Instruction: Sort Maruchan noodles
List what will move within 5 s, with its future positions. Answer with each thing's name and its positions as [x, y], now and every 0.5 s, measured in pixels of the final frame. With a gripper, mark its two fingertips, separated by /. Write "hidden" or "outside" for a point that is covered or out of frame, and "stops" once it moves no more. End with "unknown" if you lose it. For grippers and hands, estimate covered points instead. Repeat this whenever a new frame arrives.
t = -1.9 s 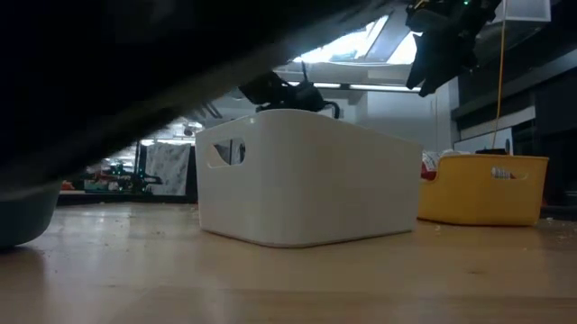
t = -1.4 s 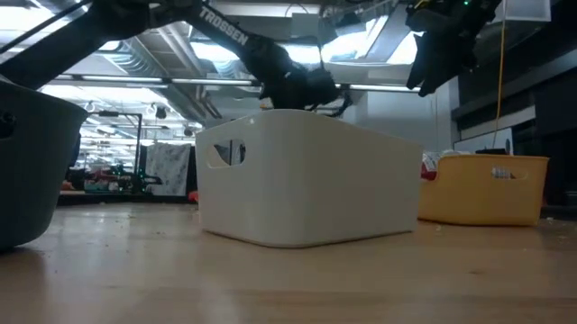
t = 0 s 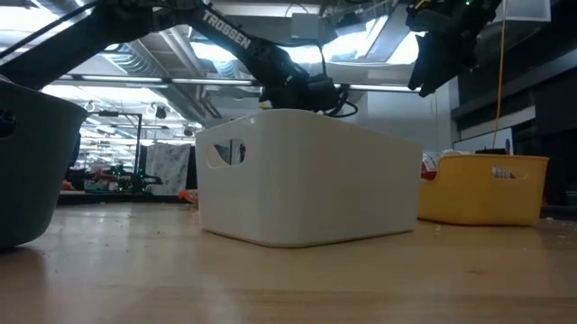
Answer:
red and white noodle packet: hidden hidden hidden hidden hidden [396, 106] [427, 118] [442, 141] [446, 145] stops
robot's left gripper: [318, 192]/[321, 193] [312, 193]/[315, 194] [312, 194]/[312, 194] [317, 184]/[317, 184] [352, 130]/[352, 130] [399, 78]/[399, 78] [435, 73]/[435, 73] [447, 105]/[447, 105] [452, 105]/[455, 106] [358, 73]/[359, 72] [372, 145]/[372, 145]
robot's right gripper: [411, 87]/[423, 95] [411, 87]/[423, 95] [410, 85]/[422, 93] [411, 27]/[422, 43] [424, 11]/[436, 29] [433, 21]/[445, 35] [436, 24]/[448, 37] [443, 30]/[453, 43] [444, 30]/[454, 44] [448, 34]/[457, 46] [449, 35]/[458, 47]

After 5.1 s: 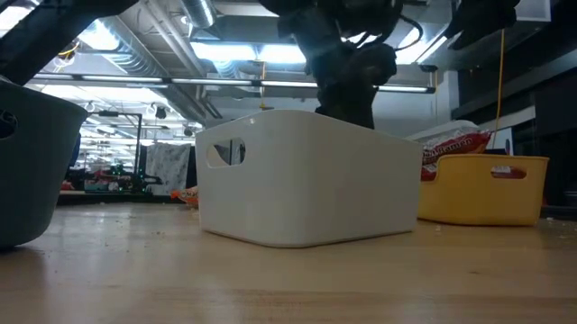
red and white noodle packet: [445, 145] [445, 145] [470, 146] [475, 147] stops
orange noodle packet: [202, 198] [202, 198] [202, 198] [202, 198] [202, 198] [202, 198] [202, 198] [203, 200] [207, 201] [231, 166] [260, 122]
robot's left gripper: [372, 149]/[372, 149] [391, 164]/[391, 164] [405, 153]/[405, 153] [370, 153]/[370, 153] [258, 113]/[262, 112] [185, 164]/[195, 165] [182, 189]/[194, 190] [176, 212]/[187, 214] [187, 212]/[187, 212] [222, 175]/[222, 175] [267, 113]/[267, 113]
robot's right gripper: [449, 35]/[458, 47] [449, 35]/[458, 46] [448, 36]/[458, 46] [448, 36]/[457, 46] [438, 33]/[446, 43] stops

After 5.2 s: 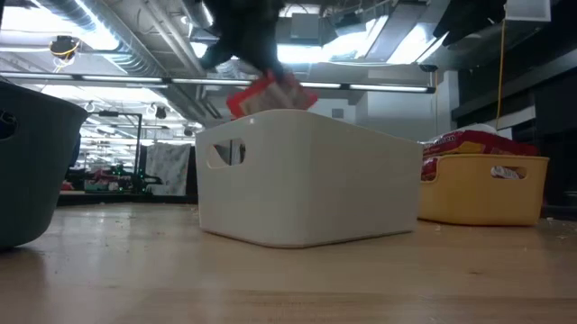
orange noodle packet: [272, 104] [269, 71] [279, 113] [272, 153] [269, 168] stops
robot's left gripper: [281, 82]/[281, 82] [288, 33]/[288, 33] [300, 83]/[300, 83] [295, 125]/[297, 122] [291, 123]/[301, 110] outside outside outside [145, 28]/[139, 13] [145, 36]/[140, 23] [147, 76]/[143, 64]
robot's right gripper: [437, 34]/[447, 42] [437, 33]/[446, 43] [438, 33]/[446, 43] [438, 33]/[446, 43] [439, 56]/[444, 65] [409, 13]/[413, 28] outside [457, 20]/[459, 45] [457, 13]/[460, 39] [472, 45]/[475, 68] [445, 82]/[442, 108]

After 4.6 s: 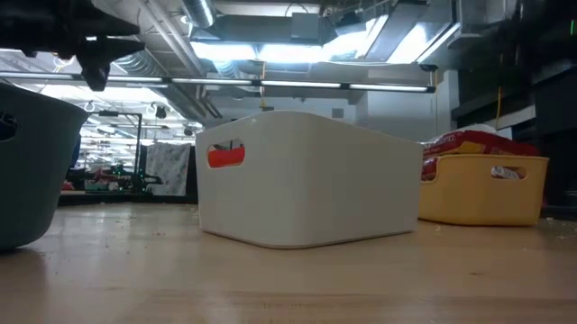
robot's left gripper: [145, 43]/[141, 31] [149, 78]/[144, 66] stops
robot's right gripper: [462, 50]/[465, 74] [446, 81]/[442, 107] [454, 75]/[442, 104] [462, 72]/[447, 104] [460, 70]/[447, 98] stops

